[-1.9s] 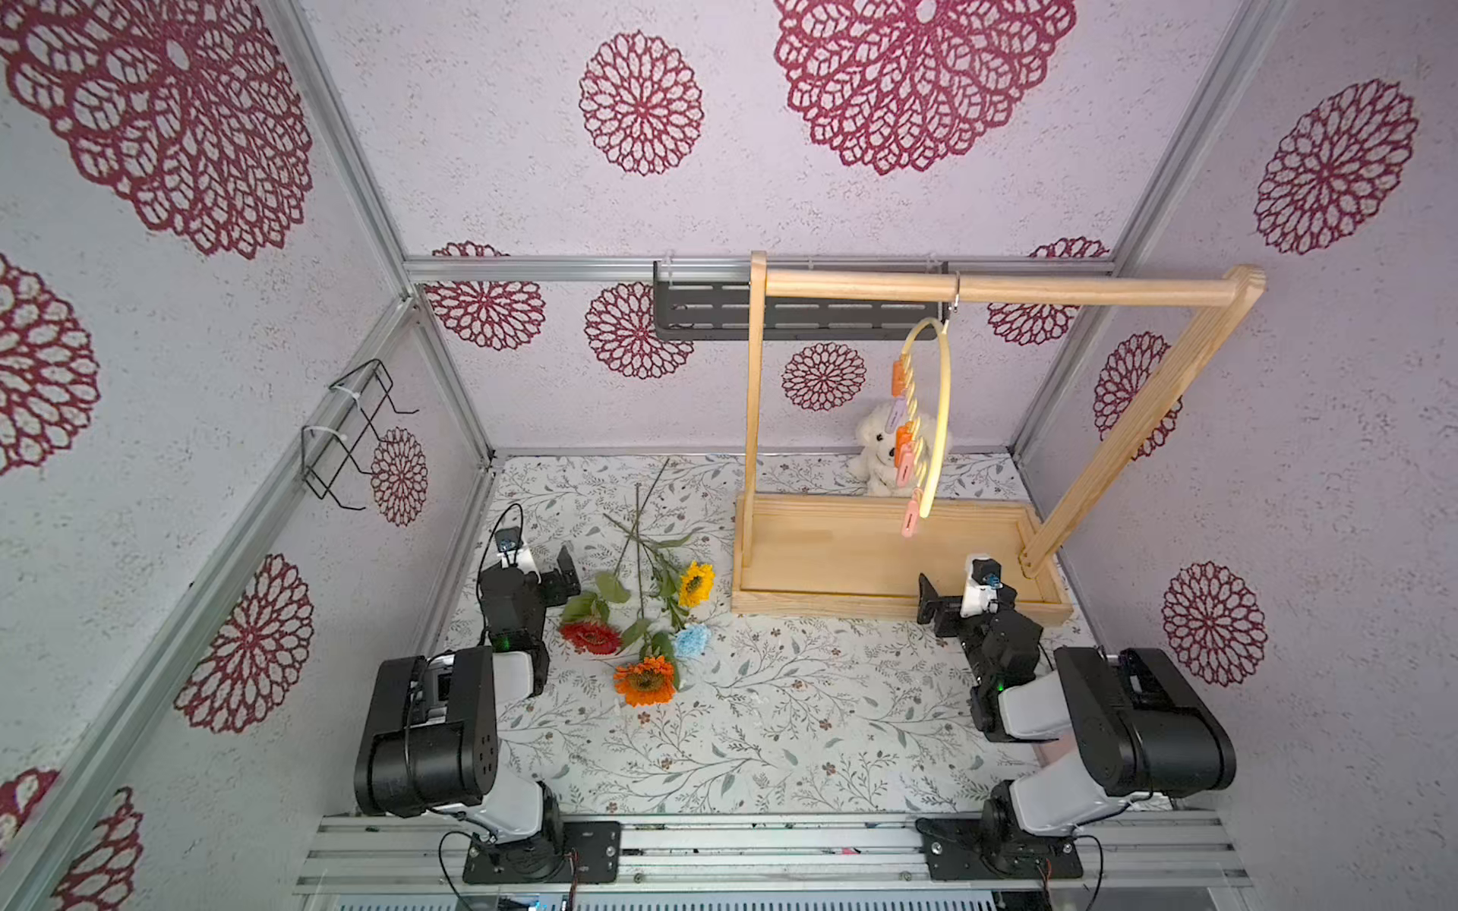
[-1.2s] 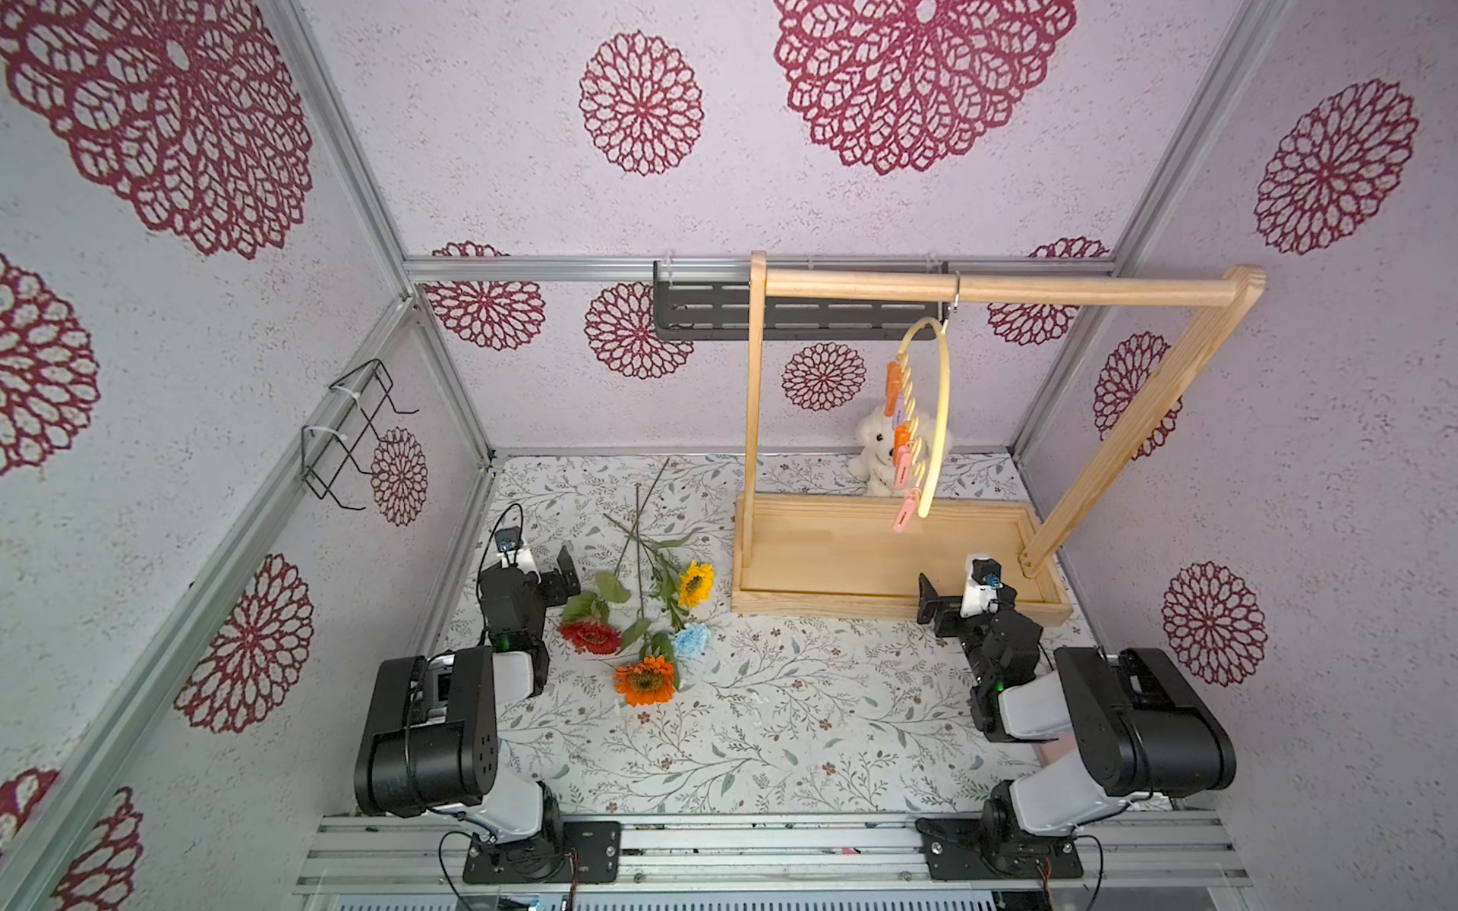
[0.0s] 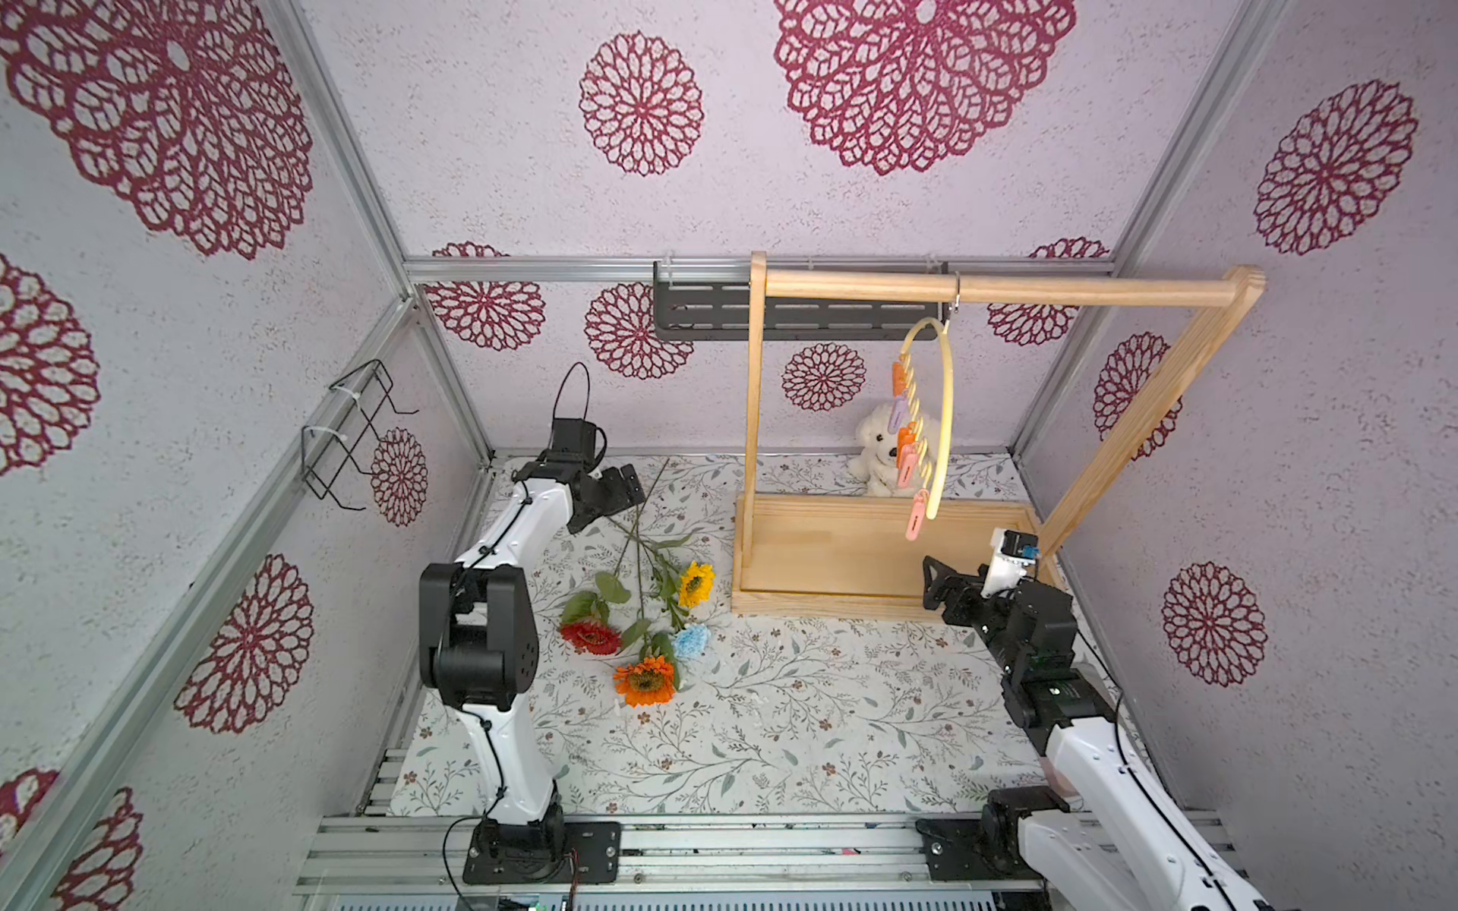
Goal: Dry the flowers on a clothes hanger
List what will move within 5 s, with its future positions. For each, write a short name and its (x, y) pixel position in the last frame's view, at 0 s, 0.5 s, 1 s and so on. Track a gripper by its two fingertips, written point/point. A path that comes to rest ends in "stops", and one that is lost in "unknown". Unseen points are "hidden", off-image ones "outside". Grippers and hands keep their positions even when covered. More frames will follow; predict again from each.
wooden clothes rack: (952, 460) (952, 460) (952, 460) (952, 460) (940, 458) (899, 456) (835, 462) (818, 467) stops
yellow hanger with clips: (925, 417) (923, 417) (923, 417) (924, 417) (916, 416) (869, 414) (788, 415) stops
light blue flower: (670, 592) (670, 592) (666, 593) (659, 596) (641, 612) (620, 632) (609, 638) (600, 646) stops
yellow sunflower: (670, 563) (670, 563) (667, 565) (661, 570) (639, 589) (611, 612) (595, 621) (586, 630) stops
orange flower: (645, 638) (645, 638) (641, 641) (634, 646) (624, 667) (614, 690) stops
red flower: (606, 592) (606, 592) (603, 593) (597, 596) (574, 620) (547, 651) stops
robot's left gripper: (593, 515)/(639, 492) (610, 546)/(655, 530) (613, 550)/(644, 538) (604, 560)/(625, 551) (575, 585)/(591, 577) (540, 625)/(556, 614) (533, 624)/(550, 612) (541, 619)/(564, 598) (515, 615)/(555, 583) (494, 624)/(517, 603) (499, 615)/(517, 597)
robot's right gripper: (925, 561)/(977, 568) (887, 559)/(937, 562) (785, 561)/(828, 542) (733, 516)/(776, 488) (712, 497)/(750, 472) (670, 488)/(709, 461) (609, 503)/(645, 468) (641, 586)/(669, 544) (675, 633)/(698, 591) (701, 634)/(726, 592) (714, 641)/(740, 599)

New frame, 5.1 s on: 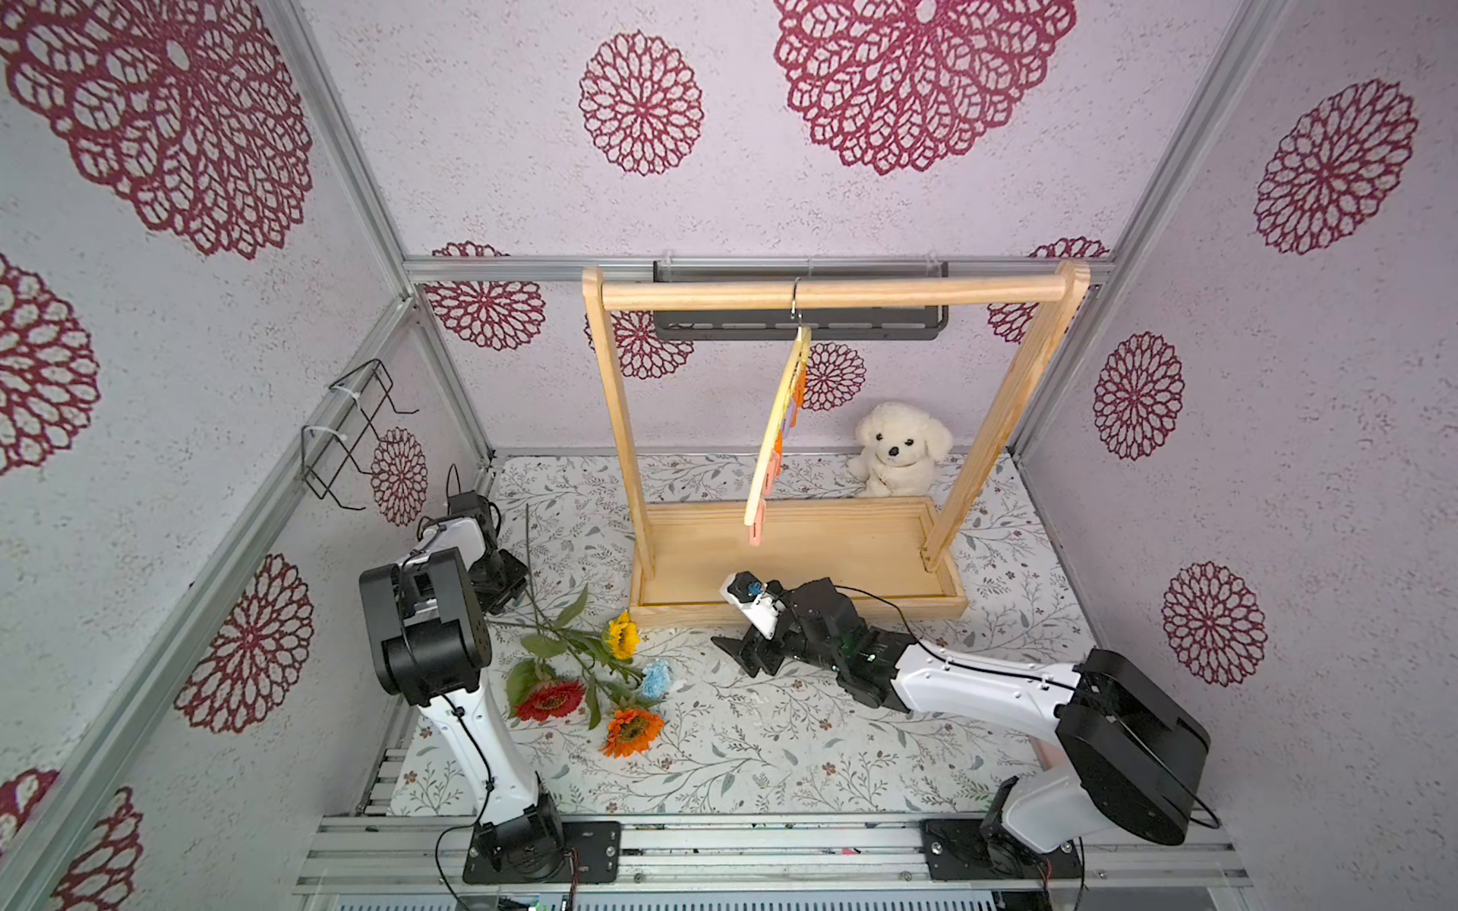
light blue flower: (599, 647) (599, 649) (601, 638) (631, 620) (651, 644) (659, 640) (680, 594) (709, 535) (728, 499) (740, 479) (758, 469)
robot's left gripper: (503, 611)/(515, 599) (512, 600)/(513, 600) (502, 564)/(503, 563) (537, 521)/(538, 521) (598, 489)/(599, 488) (638, 511)/(639, 512) (688, 480)/(688, 481) (696, 410)/(697, 411) (710, 384)/(711, 384) (714, 367)/(715, 367) (725, 353)/(726, 353)
robot's right gripper: (714, 640)/(741, 598) (714, 640)/(741, 598) (720, 642)/(747, 599) (721, 637)/(749, 587) (733, 628)/(759, 573) (748, 656)/(761, 596) (793, 582)/(815, 528) (831, 498)/(870, 473) (821, 439)/(855, 419) (783, 435)/(810, 415) (749, 450)/(776, 414)

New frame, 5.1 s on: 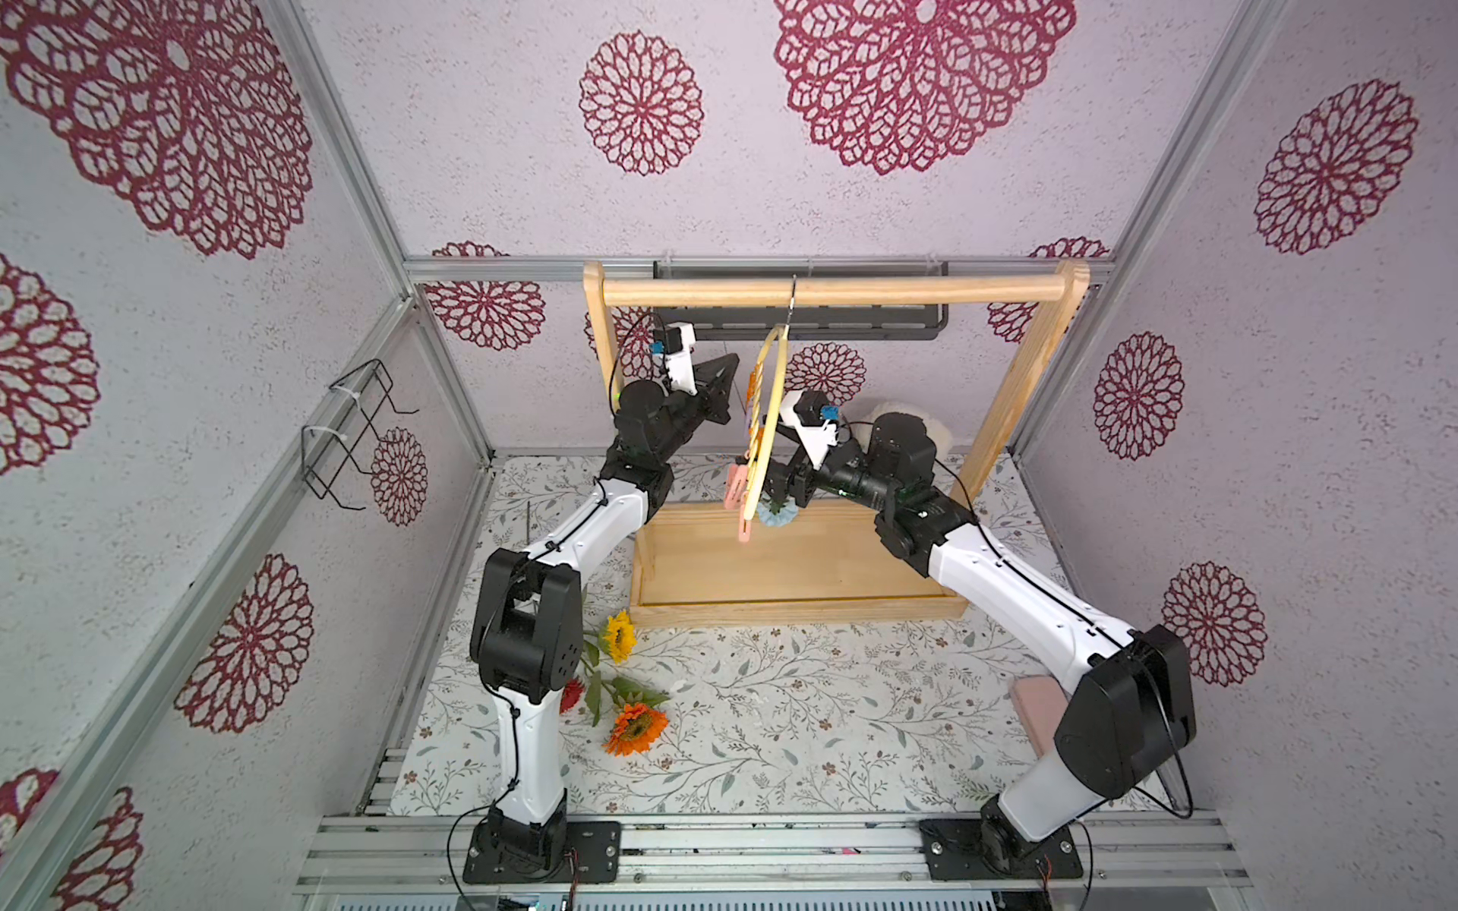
light blue flower: (763, 467) (800, 460) (813, 474) (819, 476) (823, 481) (831, 494) (834, 499) (834, 499) (831, 499) stops
robot's left gripper: (733, 357)/(734, 357) (774, 351)/(775, 351) (788, 354)/(788, 354) (793, 358)/(793, 358) (798, 357)/(798, 357) (808, 361)/(809, 361) (813, 364)/(814, 364) (814, 364)/(814, 365) (814, 364)/(814, 365) (813, 364)/(814, 364) (789, 371)/(790, 371)
robot's right gripper: (739, 459)/(764, 420) (770, 479)/(798, 436) (863, 460)/(893, 435) (848, 440)/(874, 422) (843, 435)/(868, 416) (839, 424)/(864, 405) (830, 424)/(853, 406) (816, 421)/(836, 405) (808, 416)/(824, 402) stops

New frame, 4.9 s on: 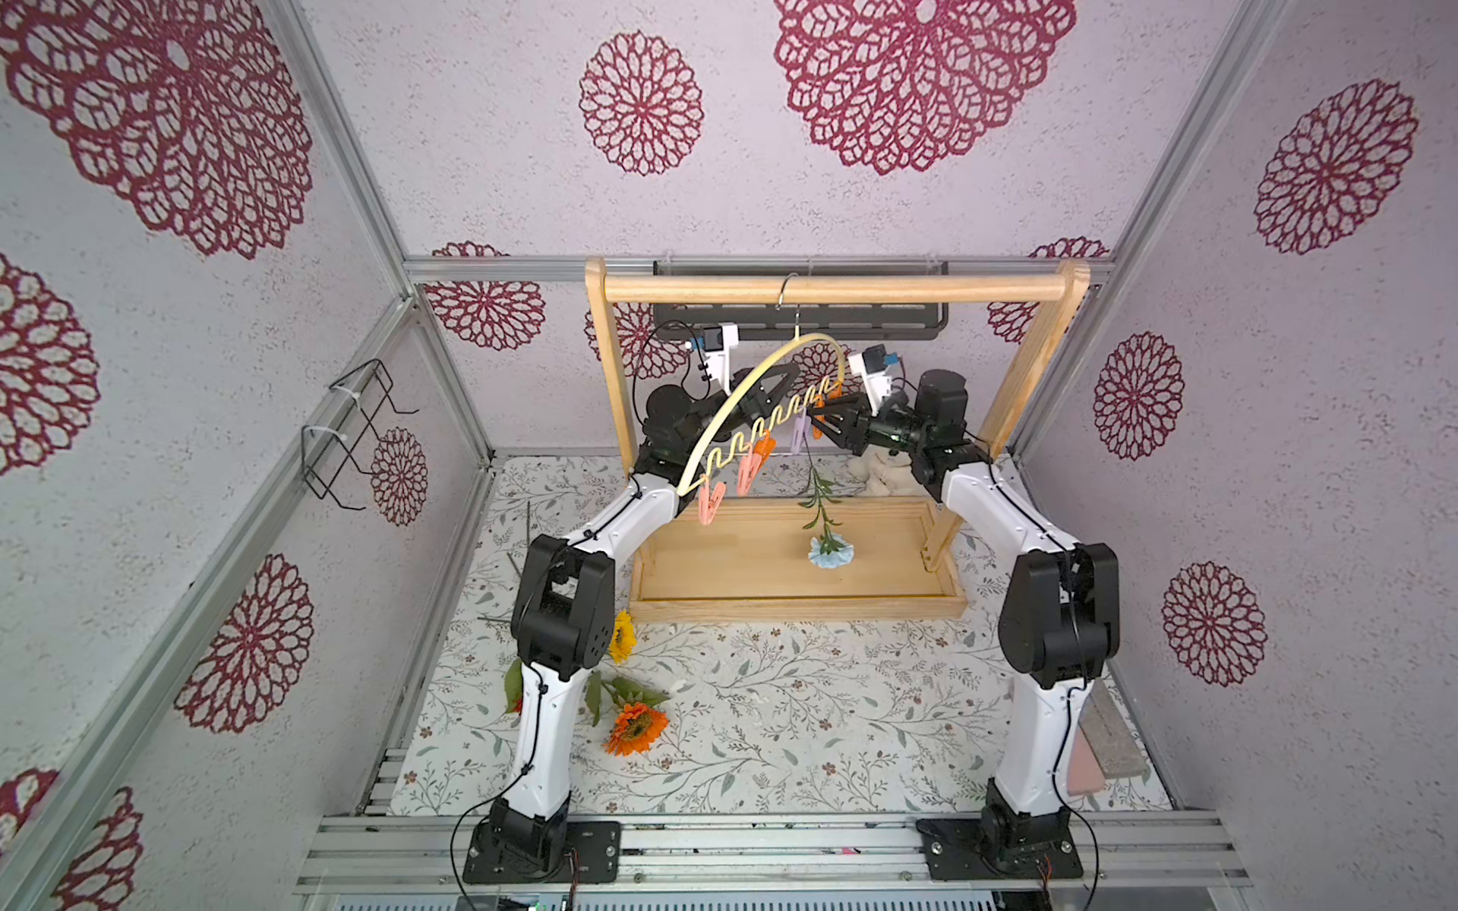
light blue flower: (820, 501) (827, 494) (842, 505) (847, 507) (852, 508) (857, 493) (857, 484) (847, 483) (839, 498) (853, 499) (855, 497)
robot's right gripper: (807, 412)/(813, 406) (813, 414)/(819, 407) (819, 413)/(826, 406) (823, 414)/(829, 407) (823, 418)/(830, 412) (826, 420)/(832, 414) (827, 422)/(833, 416) (830, 420)/(836, 413) (827, 413)/(840, 402) stops

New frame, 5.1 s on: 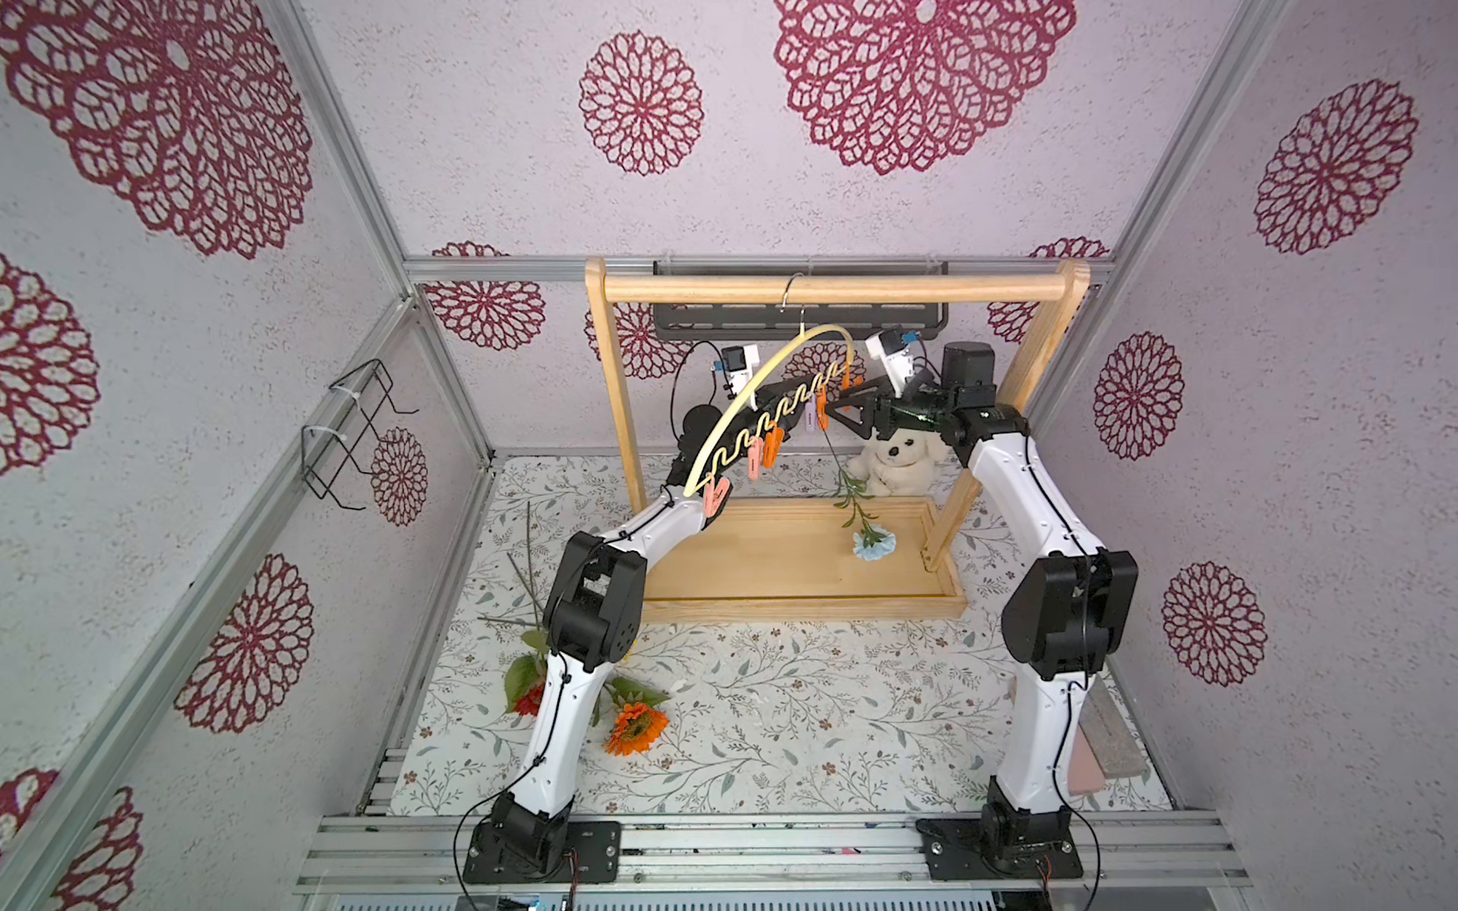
light blue flower: (854, 496) (848, 496) (838, 500) (848, 501) (845, 504) (844, 488) (848, 465) (843, 482) (841, 482) (847, 471) (857, 477)

